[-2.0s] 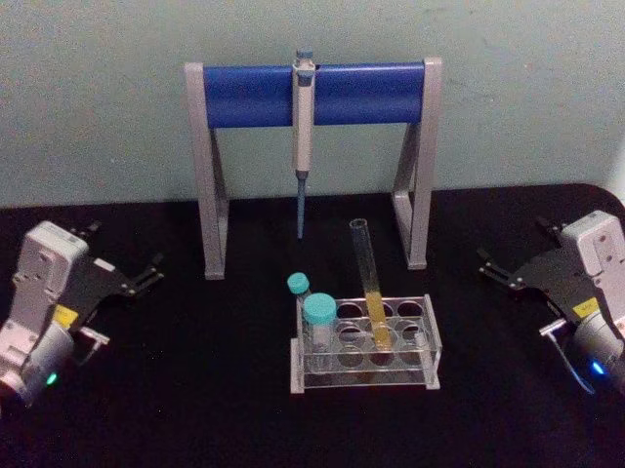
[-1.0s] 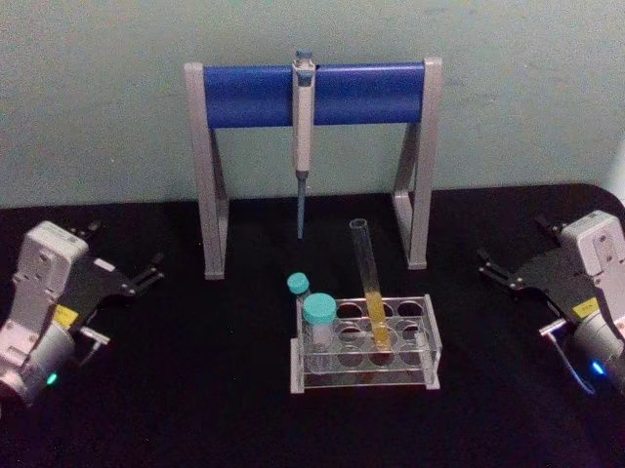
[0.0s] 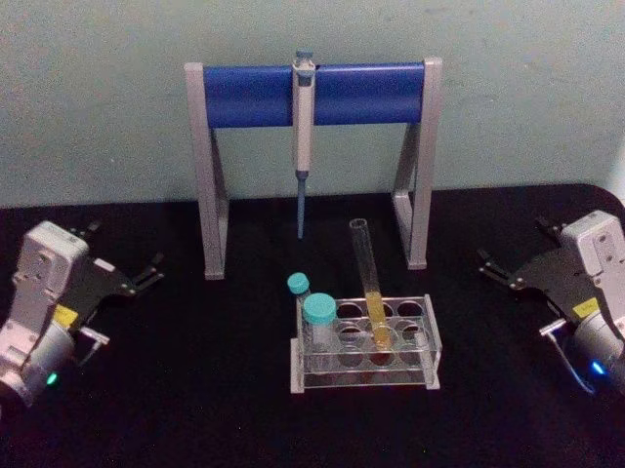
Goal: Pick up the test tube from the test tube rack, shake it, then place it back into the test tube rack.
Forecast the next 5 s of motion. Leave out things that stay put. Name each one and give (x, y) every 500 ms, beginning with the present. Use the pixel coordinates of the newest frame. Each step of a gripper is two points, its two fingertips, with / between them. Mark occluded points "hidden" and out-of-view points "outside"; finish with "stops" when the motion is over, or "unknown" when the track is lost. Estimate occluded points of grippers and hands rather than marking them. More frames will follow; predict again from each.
robot's right gripper: (485, 250)/(541, 219) (485, 250)/(541, 219) (485, 250)/(541, 219) (477, 251)/(533, 220) (431, 258)/(481, 225) (391, 281)/(430, 241) (360, 293)/(394, 252) (345, 285)/(379, 245) (344, 284)/(378, 244) (348, 278)/(373, 249) (358, 269)/(367, 258)

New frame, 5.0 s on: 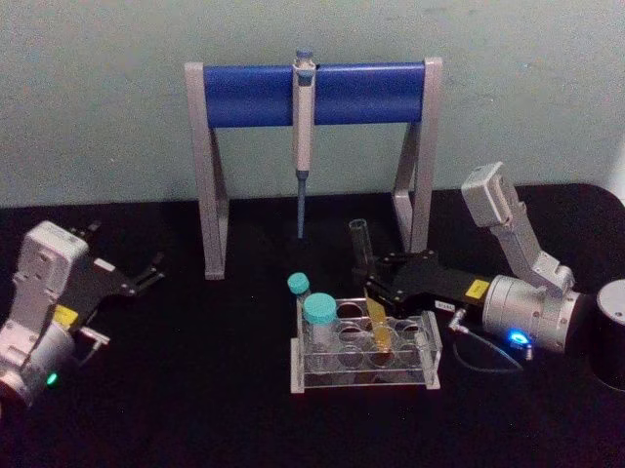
glass test tube with yellow liquid: (371, 288) (371, 288) (373, 275) (383, 241) (392, 214) (396, 218) (418, 243) (376, 253) (370, 220) (376, 228) (379, 240)
robot's right gripper: (358, 269)/(367, 258) (359, 268)/(366, 259) (363, 257)/(371, 248) (382, 228)/(391, 218) (383, 196)/(393, 185) (391, 196)/(401, 185) (411, 226)/(420, 215) (368, 234)/(377, 222) (364, 202)/(373, 192) (384, 195)/(393, 185) (407, 206)/(417, 197)

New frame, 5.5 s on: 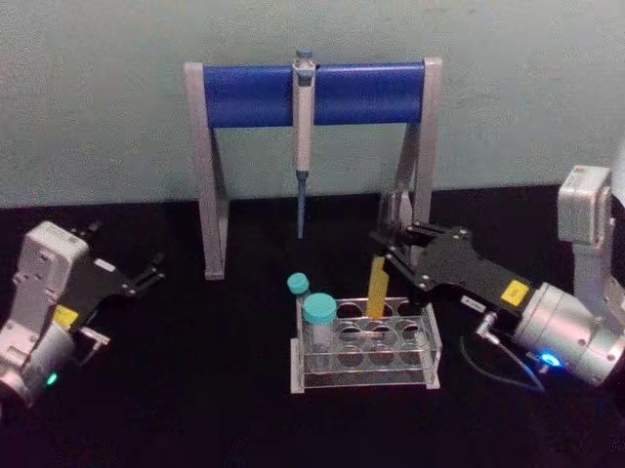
glass test tube with yellow liquid: (383, 252) (384, 236) (385, 221) (389, 209) (408, 209) (409, 239) (377, 239) (378, 214) (391, 211) (391, 211) (391, 221)
robot's right gripper: (375, 232)/(384, 221) (361, 203)/(370, 194) (380, 190)/(390, 182) (379, 190)/(390, 181) (397, 188)/(408, 180) (409, 220)/(420, 210) (362, 218)/(372, 207) (374, 193)/(384, 184) (384, 193)/(394, 184) stops

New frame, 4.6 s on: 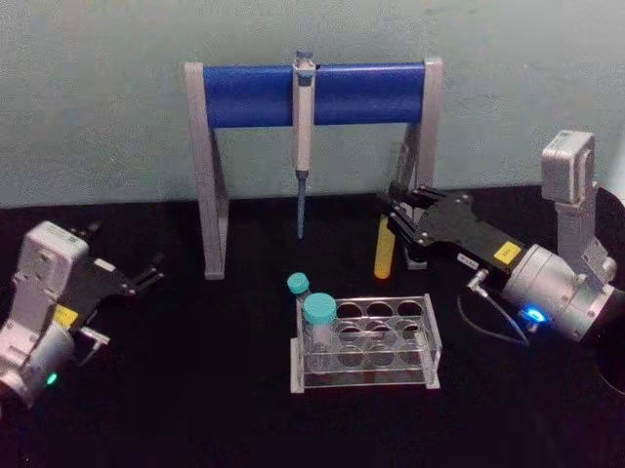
glass test tube with yellow liquid: (391, 211) (392, 224) (393, 237) (394, 250) (391, 251) (387, 262) (386, 275) (386, 283) (386, 286) (384, 287) (378, 287)
robot's right gripper: (383, 193)/(393, 184) (384, 196)/(394, 187) (386, 222)/(396, 213) (387, 232)/(397, 223) (384, 233)/(393, 223) (381, 245)/(390, 236) (379, 258)/(388, 250) (379, 265)/(389, 257) (378, 270)/(388, 261) (378, 270)/(388, 261) (368, 277)/(395, 253)

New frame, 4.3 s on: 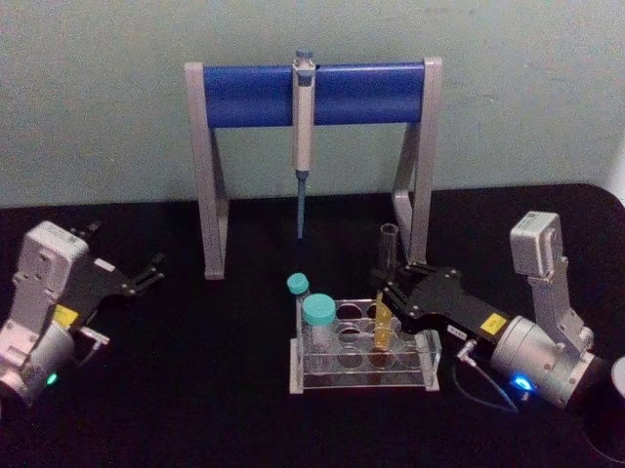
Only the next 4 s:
glass test tube with yellow liquid: (386, 288) (380, 287) (375, 287) stops
robot's right gripper: (378, 270)/(388, 262) (372, 274)/(392, 256) (363, 282)/(401, 249) (374, 281)/(416, 244) (449, 276)/(503, 247) (468, 300)/(526, 281) (450, 317)/(504, 298) stops

